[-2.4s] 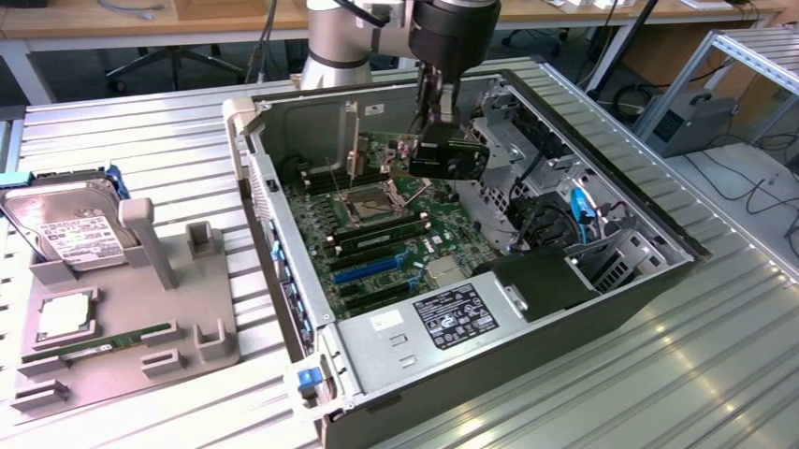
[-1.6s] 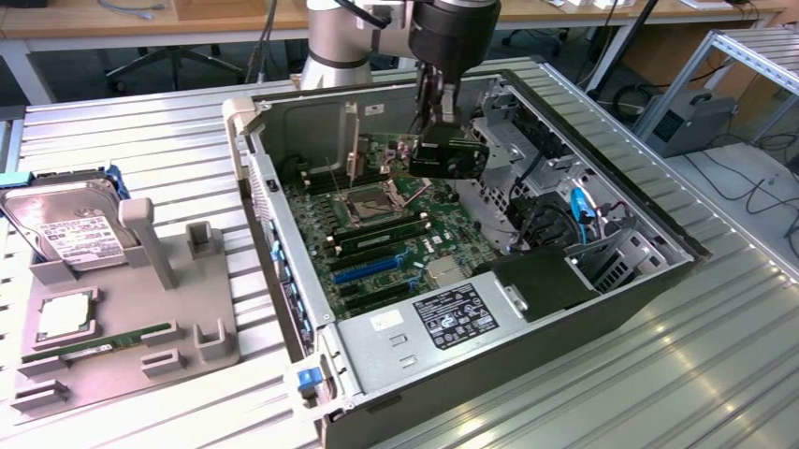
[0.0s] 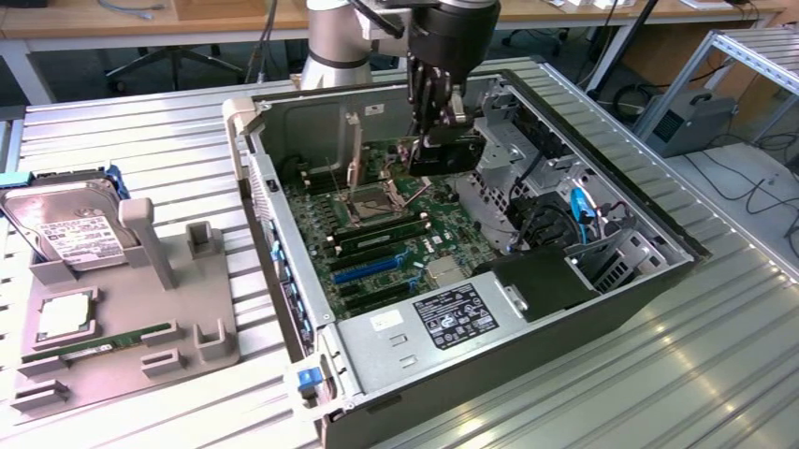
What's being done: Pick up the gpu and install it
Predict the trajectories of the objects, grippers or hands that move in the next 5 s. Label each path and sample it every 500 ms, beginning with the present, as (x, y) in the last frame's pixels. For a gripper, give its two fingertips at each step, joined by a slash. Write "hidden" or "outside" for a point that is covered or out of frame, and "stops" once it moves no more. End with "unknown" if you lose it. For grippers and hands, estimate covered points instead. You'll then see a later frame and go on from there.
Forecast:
green graphics card with black fan: (417, 158) (417, 160) (417, 161) (417, 161) (418, 163) (419, 166) (419, 169) (419, 172) (419, 173) stops
gripper: (486, 150)/(490, 158) (485, 150)/(490, 159) (485, 150)/(490, 159) (485, 150)/(490, 159) (486, 151)/(491, 160) (487, 154)/(492, 163) (487, 157)/(493, 166) (487, 159)/(493, 168) (487, 161)/(493, 170) (487, 165)/(492, 174) (487, 168)/(492, 177)

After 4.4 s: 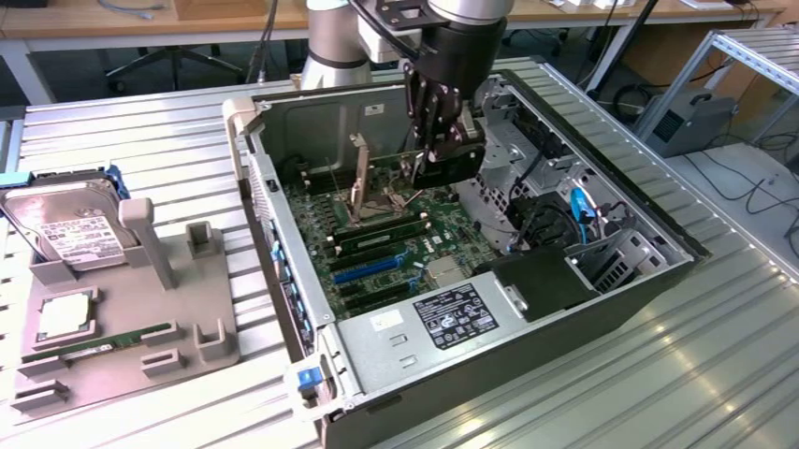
green graphics card with black fan: (419, 175) (419, 178) (419, 181) (419, 182) (419, 185) (419, 186) stops
gripper: (487, 162)/(493, 171) (487, 167)/(492, 177) (487, 169)/(492, 178) (487, 170)/(492, 180) (487, 171)/(492, 181) (486, 173)/(492, 182) stops

